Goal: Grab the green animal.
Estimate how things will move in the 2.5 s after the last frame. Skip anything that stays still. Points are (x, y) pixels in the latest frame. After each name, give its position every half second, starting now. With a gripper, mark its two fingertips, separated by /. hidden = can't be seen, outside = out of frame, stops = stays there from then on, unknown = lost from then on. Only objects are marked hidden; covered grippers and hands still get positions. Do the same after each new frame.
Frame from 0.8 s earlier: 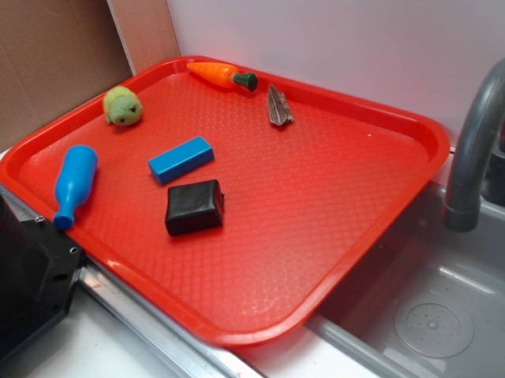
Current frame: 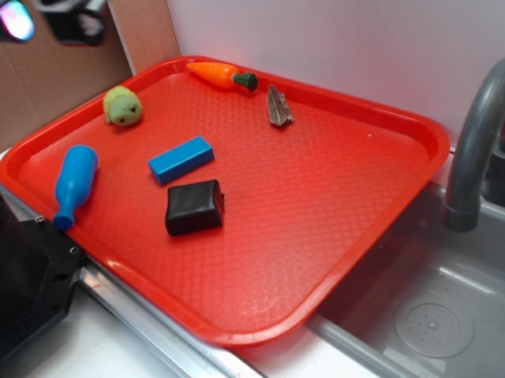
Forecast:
green plush animal: (122, 106) (122, 106) (122, 106) (121, 104) (125, 103) (100, 41)
robot's right gripper: (29, 41)/(87, 44) (71, 71)/(126, 55) (80, 91)/(130, 71) (99, 119)/(144, 99) (115, 115)/(151, 106) (97, 47)/(139, 49)

